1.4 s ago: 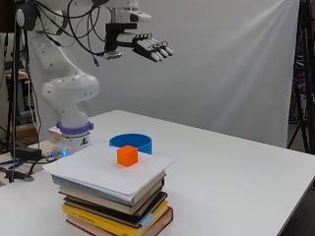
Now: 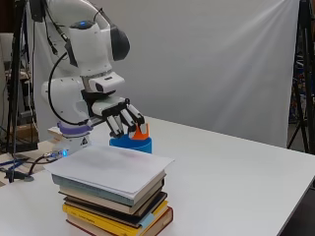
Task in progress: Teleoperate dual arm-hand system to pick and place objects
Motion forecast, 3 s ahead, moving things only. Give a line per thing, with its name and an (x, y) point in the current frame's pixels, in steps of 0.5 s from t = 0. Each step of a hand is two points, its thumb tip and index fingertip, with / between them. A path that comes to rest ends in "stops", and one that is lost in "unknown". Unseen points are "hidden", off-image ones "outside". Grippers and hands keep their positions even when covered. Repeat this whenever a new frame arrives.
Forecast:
orange cube: (139, 131) (141, 123) (138, 123) (133, 145) hidden hidden hidden
five-fingered robot hand: (134, 129)/(145, 132) (137, 123)/(147, 125) (134, 123)/(142, 125) (131, 139)/(141, 134) (156, 80)/(171, 72) (165, 61)/(178, 50) (173, 46)/(184, 32)

